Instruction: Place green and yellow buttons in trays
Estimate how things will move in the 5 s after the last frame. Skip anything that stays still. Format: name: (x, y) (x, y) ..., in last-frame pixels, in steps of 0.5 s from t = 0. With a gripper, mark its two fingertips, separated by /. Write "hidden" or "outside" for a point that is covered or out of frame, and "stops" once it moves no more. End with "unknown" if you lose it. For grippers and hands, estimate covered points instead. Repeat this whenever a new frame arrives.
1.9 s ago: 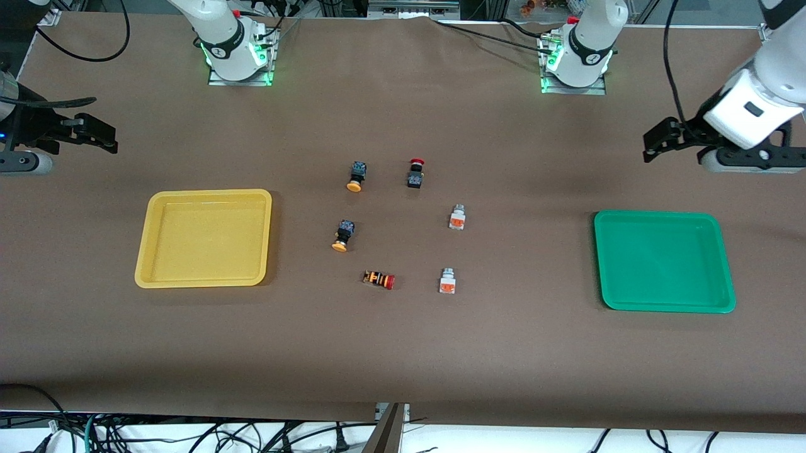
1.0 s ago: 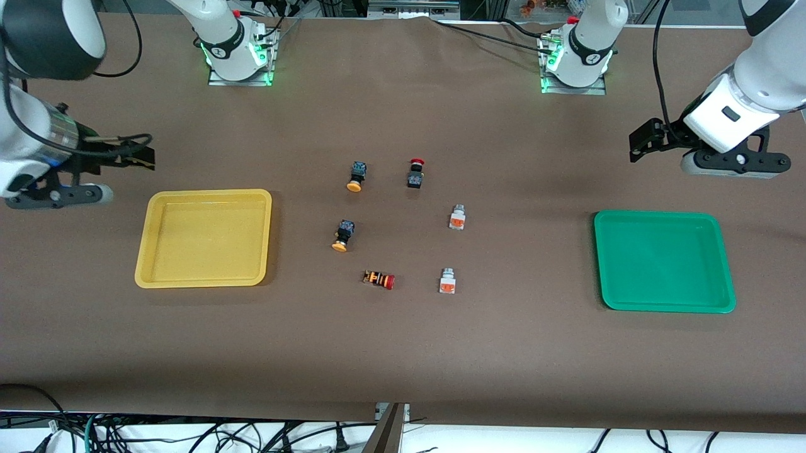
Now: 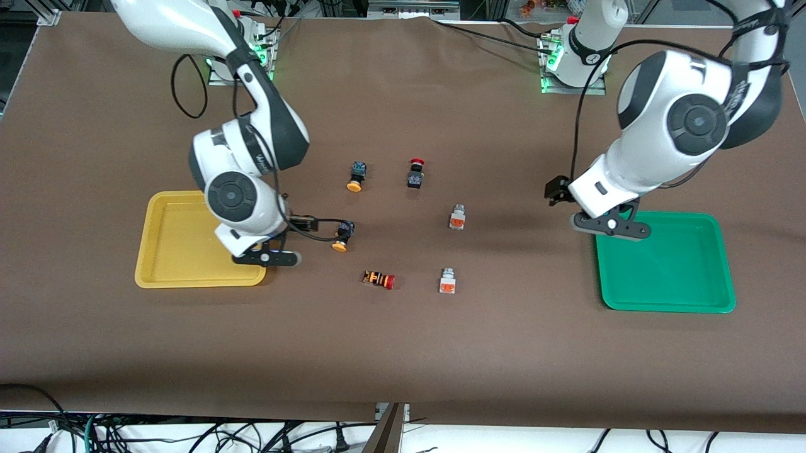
yellow-capped black button: (343, 235) (343, 235) (343, 235) (341, 235) (289, 241) (236, 247) (198, 242) (185, 236) (185, 235) hidden hidden
robot's left gripper: (552, 201)/(595, 208) (506, 221)/(546, 223) (473, 226)/(508, 228) (454, 225)/(487, 227) (438, 213)/(468, 216) (446, 216)/(464, 218) (477, 205)/(491, 206) (541, 204)/(556, 207) (616, 218)/(630, 225) (656, 241)/(670, 250) (662, 252)/(675, 261)
robot's right gripper: (268, 226)/(306, 228) (312, 229)/(346, 237) (329, 228)/(360, 236) (337, 227)/(353, 232) (314, 235)/(328, 237) (226, 241)/(242, 240) (185, 236)/(200, 235) (177, 231)/(192, 231) (172, 230)/(195, 230) (187, 235)/(222, 233) (246, 226)/(280, 227)

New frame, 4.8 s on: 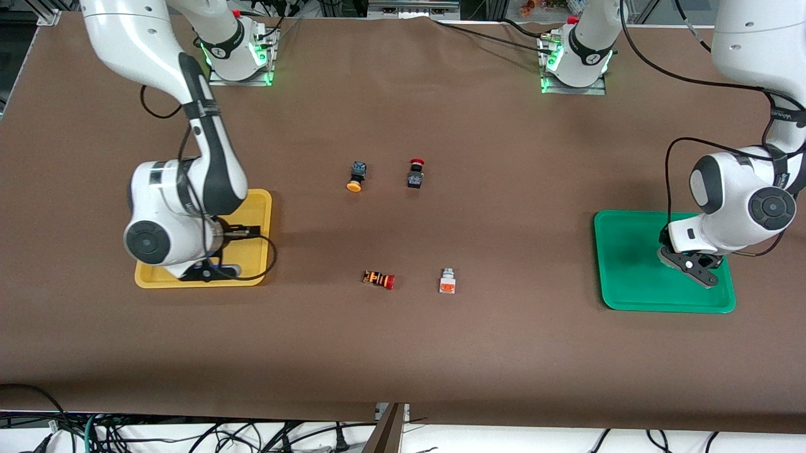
yellow-capped black button: (356, 176) (356, 176) (356, 176) hidden hidden hidden (355, 180) (299, 196) (246, 209) (229, 216) (226, 222)
robot's left gripper: (666, 250)/(680, 259) (659, 252)/(673, 262) (654, 247)/(685, 266) (668, 230)/(700, 251) (660, 212)/(692, 236) (612, 214)/(644, 232) (561, 228)/(595, 240) (502, 256)/(535, 264) (464, 278)/(497, 287) (431, 283)/(463, 293) (426, 283)/(457, 293)
robot's right gripper: (220, 232)/(255, 231) (274, 216)/(308, 220) (319, 198)/(351, 204) (334, 182)/(365, 189) (342, 177)/(372, 184) (353, 180)/(363, 182) (350, 182)/(360, 184) (296, 199)/(307, 201) (235, 215)/(247, 215) (217, 228)/(229, 228) (220, 229)/(231, 230)

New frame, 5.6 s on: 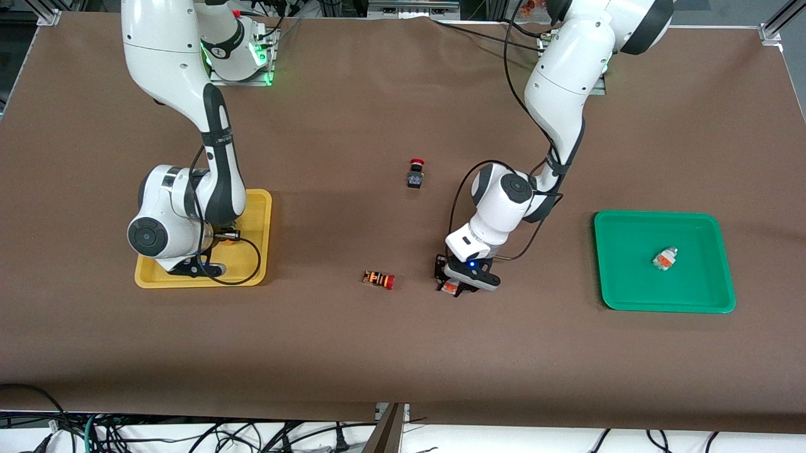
white and orange button: (451, 282) (453, 281) (455, 278) hidden hidden (592, 234) hidden hidden hidden hidden (646, 253)
robot's left gripper: (439, 287)/(455, 293) (441, 289)/(455, 294) (448, 280)/(462, 285) (488, 258)/(503, 265) (543, 233)/(560, 239) (618, 234)/(635, 242) (642, 238)/(659, 246) (643, 253)/(658, 261) (638, 257)/(653, 264) (631, 253)/(663, 268) (649, 239)/(686, 256)
robot's right gripper: (220, 234)/(231, 234) (218, 234)/(233, 235) (208, 235)/(240, 237) (207, 247)/(241, 248) (201, 249)/(235, 249) (200, 249)/(233, 248) (186, 252)/(220, 248) (159, 247)/(197, 243) (134, 229)/(176, 224) (117, 206)/(162, 200) (91, 174)/(138, 169)

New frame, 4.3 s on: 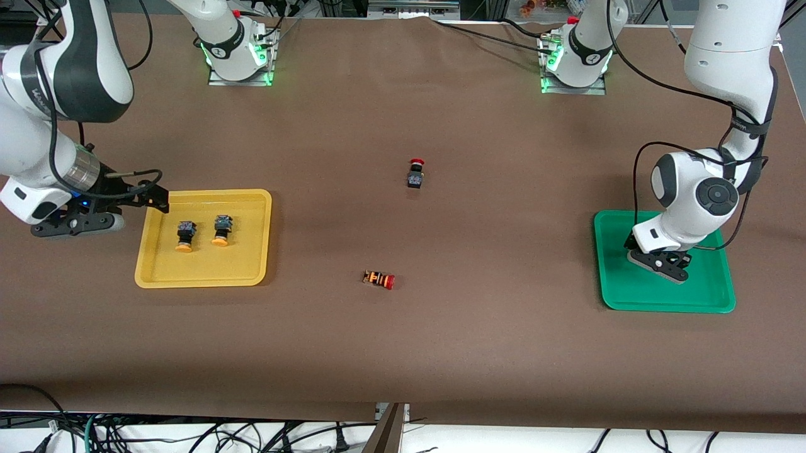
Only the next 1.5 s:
robot's left gripper: (632, 255)/(657, 266) (639, 250)/(673, 266) (670, 221)/(710, 238) (667, 200)/(713, 208)
robot's right gripper: (122, 215)/(165, 210) (102, 187)/(148, 182) (75, 157)/(125, 152) (58, 135)/(111, 130)

